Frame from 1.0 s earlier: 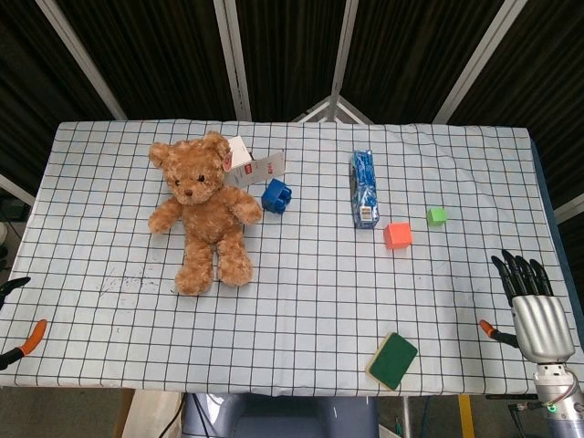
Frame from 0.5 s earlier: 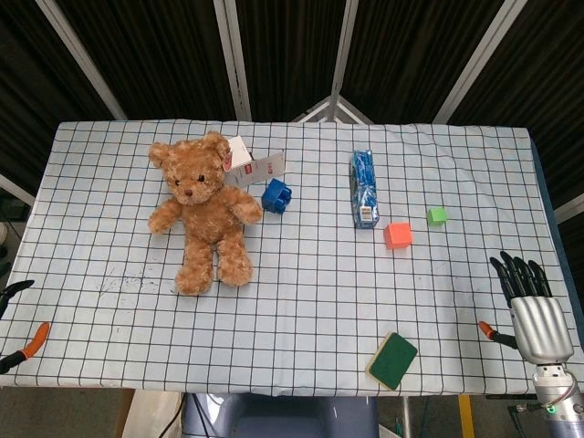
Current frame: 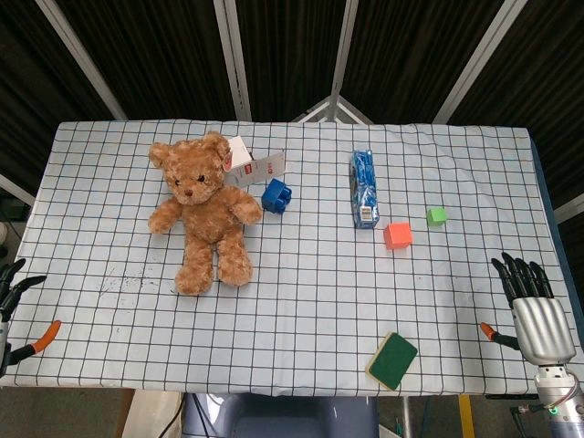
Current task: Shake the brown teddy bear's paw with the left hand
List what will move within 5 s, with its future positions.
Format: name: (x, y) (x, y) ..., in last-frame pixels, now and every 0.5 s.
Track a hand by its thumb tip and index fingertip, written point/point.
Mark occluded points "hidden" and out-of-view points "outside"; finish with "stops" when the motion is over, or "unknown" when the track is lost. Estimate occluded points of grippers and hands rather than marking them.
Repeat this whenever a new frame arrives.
left robot hand: (59, 321)/(47, 277) (112, 283)/(105, 245) (131, 244)/(124, 216) (151, 229)/(147, 207) (162, 229)/(155, 209) (165, 227)/(159, 208) (167, 226)/(160, 208) (166, 222)/(159, 207) (162, 220)/(156, 206) (161, 219)/(154, 206) (155, 220)/(149, 208)
right robot hand: (482, 324)/(493, 259) (484, 324)/(495, 259) (483, 323)/(494, 258) (481, 322)/(491, 258) (479, 322)/(488, 257) (478, 322)/(486, 258) (477, 322)/(484, 258) (475, 323)/(482, 259) (475, 323)/(482, 259) (474, 324)/(479, 260) (471, 324)/(477, 260)

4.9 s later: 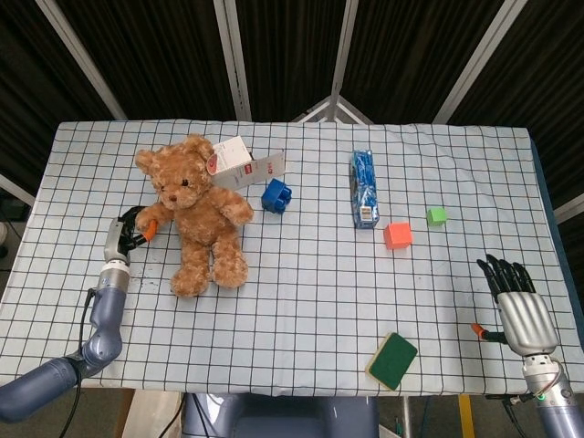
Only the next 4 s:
left robot hand: (154, 221)/(148, 208) (157, 219)/(151, 207) (165, 218)/(159, 205) (163, 222)/(157, 210) (167, 222)/(162, 209) (164, 224)/(159, 212) (162, 224)/(158, 208) (167, 235)/(140, 195) (99, 272)/(83, 232)

